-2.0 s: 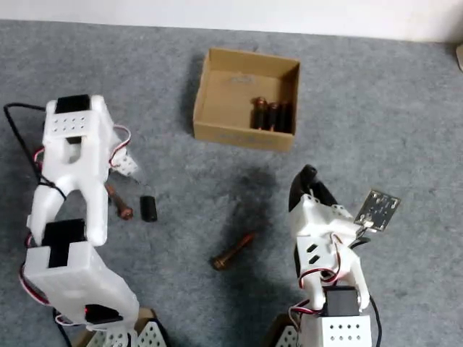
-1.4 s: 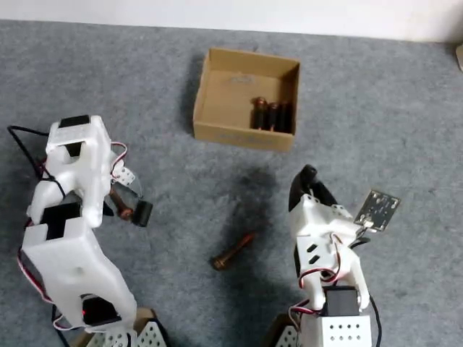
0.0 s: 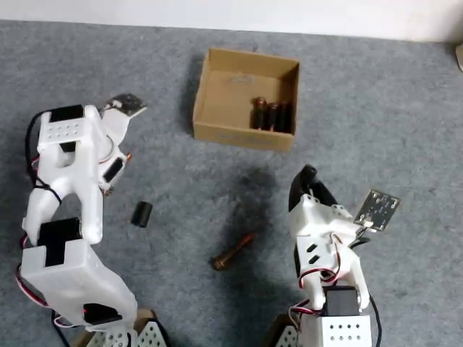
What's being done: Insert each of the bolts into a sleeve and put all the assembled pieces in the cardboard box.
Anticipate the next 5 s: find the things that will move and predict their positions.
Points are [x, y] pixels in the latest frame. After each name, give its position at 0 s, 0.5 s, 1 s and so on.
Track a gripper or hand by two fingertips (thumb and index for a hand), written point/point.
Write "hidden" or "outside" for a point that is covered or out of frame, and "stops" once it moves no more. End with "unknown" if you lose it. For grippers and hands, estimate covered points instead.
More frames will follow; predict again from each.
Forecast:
copper bolt: [118, 173] [100, 171] [93, 184] [103, 183] [108, 184] stops
left gripper: [112, 171]/[120, 176] [95, 172]/[103, 168] [90, 189]/[95, 180] [100, 189]/[118, 176] [94, 185]/[136, 190] [78, 179]/[114, 216] [76, 182]/[99, 221] [86, 181]/[112, 240] [95, 182]/[116, 245] [97, 183]/[112, 229] [96, 182]/[108, 216]

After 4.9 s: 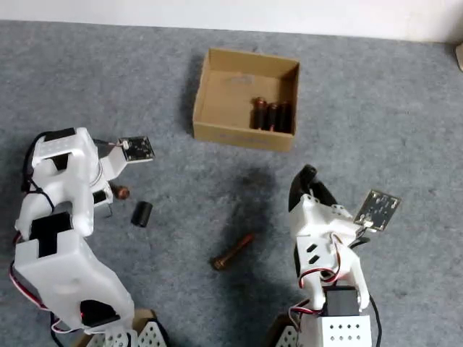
copper bolt: [108, 184] [108, 184] [108, 184] [108, 184] [108, 184] [108, 184] [114, 176] [114, 165] [114, 154] [119, 135] [151, 81]
left gripper: [98, 184]/[109, 216] [90, 173]/[104, 217] [98, 165]/[113, 213] [102, 162]/[115, 202] [104, 165]/[114, 203] [104, 167]/[114, 205] [105, 169]/[109, 184] [103, 161]/[106, 171] [101, 152]/[103, 161] [106, 134]/[109, 142] [142, 85]/[150, 91]

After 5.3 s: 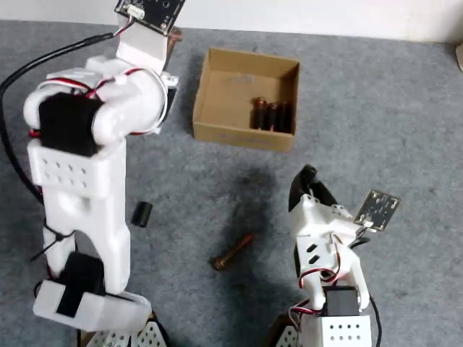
copper bolt: [170, 49] [116, 98] [147, 169] [174, 115] [210, 102] [227, 131] [229, 143] [228, 163] [224, 185] [221, 190] [221, 191]
black sleeve: [307, 179] [307, 179] [294, 177] [255, 177] [230, 175] [235, 176] [235, 178] [234, 180] [233, 184] hidden [223, 195]
left gripper: [163, 55]/[174, 61] [111, 110]/[126, 114] [143, 170]/[156, 175] [171, 120]/[183, 123] [206, 110]/[218, 113] [224, 141]/[237, 140] [227, 153]/[240, 153] [224, 160]/[256, 172] [221, 164]/[280, 189] [194, 155]/[238, 164] [143, 146]/[182, 137]
right gripper: [299, 177]/[315, 180] [299, 177]/[315, 180] [285, 177]/[302, 178] [246, 179]/[264, 175] [223, 180]/[242, 171] [227, 180]/[246, 172] [228, 181]/[245, 173] [229, 181]/[244, 173] [233, 179]/[243, 173] [236, 184]/[247, 182] [230, 201]/[248, 198]

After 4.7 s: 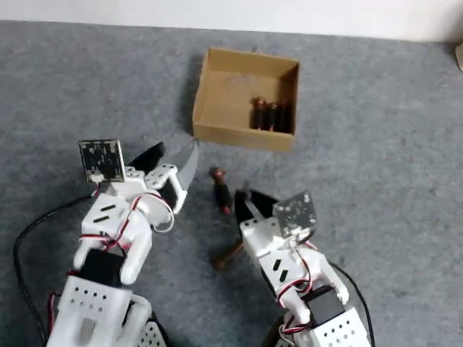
copper bolt: [221, 191] [221, 191] [221, 191] hidden hidden [221, 191] [221, 188] [225, 176] [243, 172] [259, 139] [274, 102]
black sleeve: [223, 195] [223, 195] hidden hidden hidden hidden hidden hidden [250, 175] [259, 141] hidden
left gripper: [162, 145]/[196, 141] [131, 147]/[172, 134] stops
right gripper: [238, 191]/[250, 191] [225, 208]/[246, 202] [216, 200]/[242, 194] [215, 201]/[240, 194] [214, 202]/[239, 196] [214, 198]/[234, 192] [216, 195]/[232, 192] [219, 186]/[236, 183] [235, 170]/[254, 167] [248, 134]/[270, 130] [265, 105]/[284, 102]

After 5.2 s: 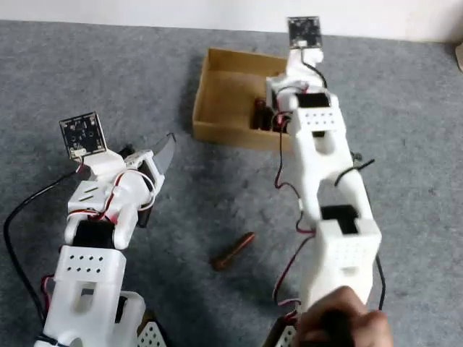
copper bolt: [280, 92] hidden hidden [279, 116] stops
cardboard box: [247, 100] [247, 100] [257, 101] stops
assembled bolt and sleeve: [259, 114] [257, 114] [238, 113] stops
left gripper: [131, 147]/[172, 134] [131, 147]/[172, 134] [131, 147]/[172, 134] [131, 147]/[172, 134] [131, 147]/[172, 134] [131, 147]/[172, 134] [124, 146]/[165, 132] [93, 142]/[134, 121] [89, 142]/[130, 120] stops
right gripper: [273, 99]/[289, 97] [270, 113]/[287, 111] [260, 113]/[288, 110] [270, 77]/[298, 75] [259, 122]/[281, 111] [250, 178]/[262, 158] [247, 261]/[237, 234] [237, 264]/[230, 239] [230, 261]/[222, 240] [226, 260]/[220, 243] [225, 259]/[223, 248]
human hand: [304, 338]/[302, 320] [289, 334]/[294, 309] [310, 334]/[305, 311] outside outside outside outside outside outside outside outside

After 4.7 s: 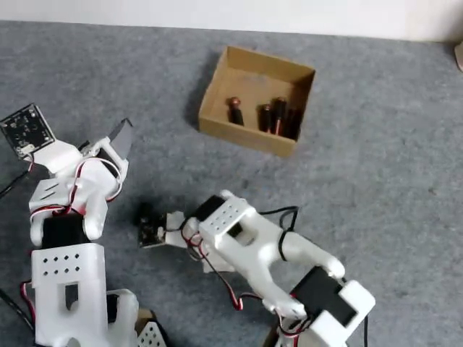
copper bolt: hidden hidden hidden [220, 215] [182, 216] [177, 211] [177, 212] [177, 212] hidden hidden hidden
left gripper: [88, 142]/[128, 120] [88, 142]/[128, 120] [88, 142]/[128, 120] [88, 142]/[128, 120] [86, 142]/[127, 120] [88, 142]/[129, 121] [107, 147]/[150, 130] [98, 159]/[138, 140] [37, 172]/[61, 146] [0, 181]/[17, 151] [0, 181]/[21, 152]
right gripper: [225, 260]/[221, 246] [225, 258]/[224, 249] [228, 233]/[233, 227] [215, 216]/[223, 212] [175, 215]/[186, 209] [189, 180]/[210, 172] [245, 138]/[270, 132] [246, 152]/[273, 149] [175, 185]/[203, 181] [131, 210]/[159, 208] [126, 213]/[154, 213]

